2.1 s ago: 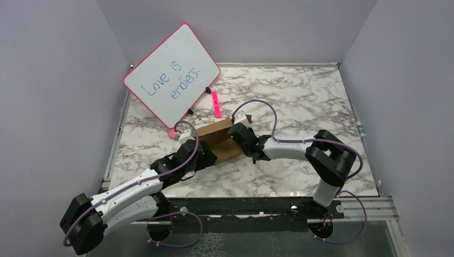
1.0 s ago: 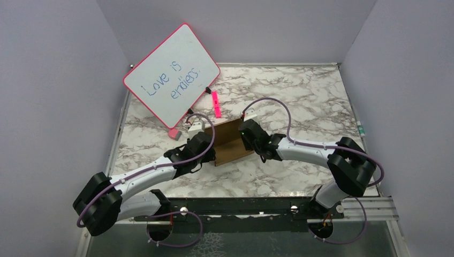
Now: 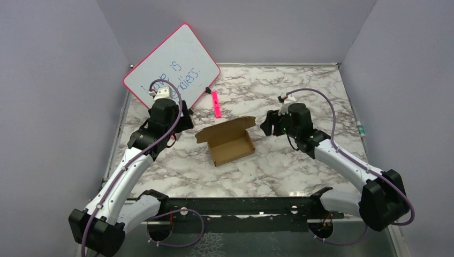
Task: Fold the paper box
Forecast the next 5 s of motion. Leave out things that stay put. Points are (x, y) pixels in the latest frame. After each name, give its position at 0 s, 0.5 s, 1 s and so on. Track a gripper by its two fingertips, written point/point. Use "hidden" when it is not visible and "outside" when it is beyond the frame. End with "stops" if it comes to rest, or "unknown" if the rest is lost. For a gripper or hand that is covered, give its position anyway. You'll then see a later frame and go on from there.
brown cardboard box: (228, 141) (228, 141) (228, 141) (228, 141) (228, 139) (226, 137) (226, 136) (228, 130) (230, 129) (231, 135) (231, 141)
robot's left gripper: (172, 122)/(190, 118) (167, 127)/(187, 124) (178, 124)/(195, 128) (187, 126)/(201, 131) (192, 128)/(203, 132) (200, 130)/(203, 132) (204, 130)/(204, 131) (207, 124)/(208, 124) (211, 124)/(212, 124) (212, 134)/(213, 134) (212, 140)/(213, 140)
robot's right gripper: (261, 126)/(272, 123) (249, 120)/(259, 111) (247, 123)/(252, 114) (248, 121)/(250, 117) (248, 122)/(249, 120) (249, 122)/(249, 121) (248, 123)/(248, 123) (248, 120)/(248, 120) (247, 120)/(248, 120) (249, 133)/(250, 132) (242, 135)/(254, 133)

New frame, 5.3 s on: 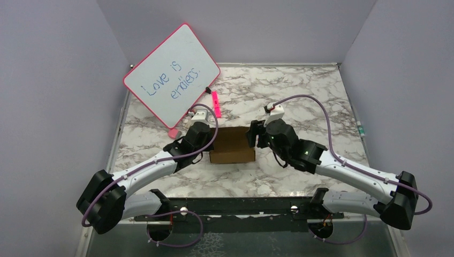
brown cardboard box: (232, 145) (231, 148) (230, 151) (229, 154) (227, 157) (227, 159) (226, 161) (225, 162) (227, 157) (230, 151) (229, 150)
robot's left gripper: (211, 139)/(212, 139) (211, 136)/(212, 136) (210, 142)/(212, 142) (199, 145)/(212, 145) (189, 145)/(203, 144) (197, 136)/(210, 136) (201, 149)/(211, 150) (201, 153)/(210, 153) (204, 152)/(214, 152) (207, 151)/(219, 151) (190, 140)/(205, 137)
robot's right gripper: (246, 133)/(260, 130) (235, 120)/(247, 117) (232, 130)/(241, 127) (234, 142)/(241, 139) (235, 149)/(243, 146) (234, 151)/(243, 146) (235, 151)/(243, 146) (228, 157)/(235, 152) (232, 161)/(239, 157) (231, 145)/(241, 138) (230, 148)/(240, 136)

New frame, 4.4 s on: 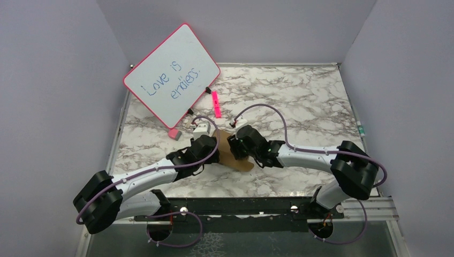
brown cardboard box: (230, 151) (229, 150) (228, 148) (228, 148) (230, 146) (232, 144) (232, 146) (227, 148) (227, 144) stops
robot's left gripper: (208, 152)/(219, 152) (192, 141)/(206, 138) (195, 140)/(211, 137) (199, 142)/(209, 141) (201, 142)/(210, 140) (202, 142)/(211, 141) (197, 134)/(210, 133) (172, 114)/(189, 112) (172, 113)/(191, 112) (179, 117)/(198, 119) (183, 121)/(201, 124)
robot's right gripper: (232, 148)/(241, 143) (230, 145)/(240, 135) (230, 151)/(239, 139) (229, 155)/(237, 142) (221, 165)/(228, 148) (227, 160)/(231, 149) (231, 154)/(232, 151) (226, 155)/(226, 154) (230, 134)/(230, 133) (230, 138)/(231, 136) (232, 136)/(235, 128)

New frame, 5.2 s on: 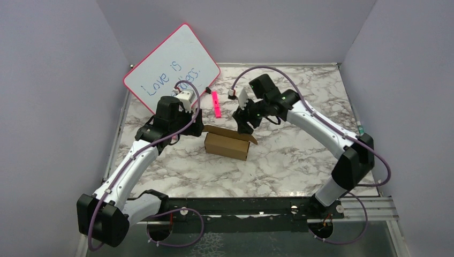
robot's left gripper: (187, 122)/(203, 126) (190, 123)/(206, 129) (195, 122)/(208, 129) (202, 127)/(208, 130) (206, 131)/(207, 131) (205, 132)/(206, 132) (205, 135)/(205, 135) (204, 136)/(205, 136) (203, 138)/(204, 138) stops
robot's right gripper: (239, 132)/(244, 122) (253, 141)/(261, 134) (251, 137)/(256, 133) (251, 138)/(253, 137) (251, 138)/(252, 137) (251, 137)/(252, 137) (248, 137)/(249, 137) (246, 135)/(247, 134) stops

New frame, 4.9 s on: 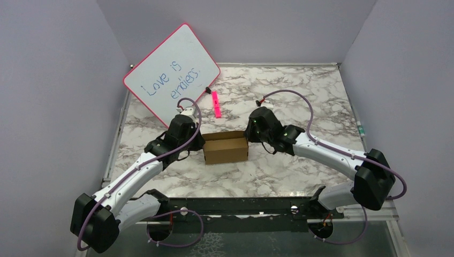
robot's right gripper: (244, 134)/(246, 134) (245, 135)/(247, 135) (245, 136)/(247, 136) (247, 140)/(250, 140) (248, 141)/(249, 141) (248, 140)/(248, 140) (247, 140)/(247, 140) (246, 141)/(247, 141) (244, 142)/(257, 141) (243, 137)/(255, 141) (241, 135)/(253, 139)

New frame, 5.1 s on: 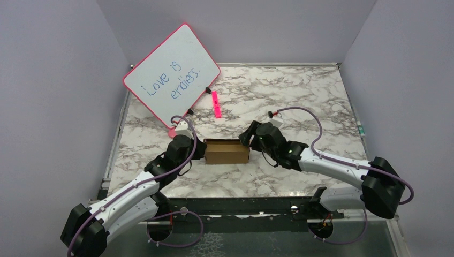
robot's left gripper: (205, 145)/(206, 145) (203, 149)/(210, 149) (197, 153)/(210, 150) (198, 150)/(207, 144) (199, 152)/(202, 149) (201, 151)/(203, 150) (202, 150)/(203, 149) (203, 150)/(204, 149) (202, 150)/(203, 149) (203, 150)/(203, 149) (197, 152)/(203, 149)
robot's right gripper: (241, 136)/(252, 140) (241, 142)/(250, 145) (241, 143)/(250, 146) (240, 143)/(248, 145) (239, 145)/(248, 147) (239, 148)/(249, 149) (244, 154)/(253, 153) (246, 154)/(249, 155) (247, 155)/(253, 156) (249, 152)/(254, 154) (249, 150)/(257, 151)

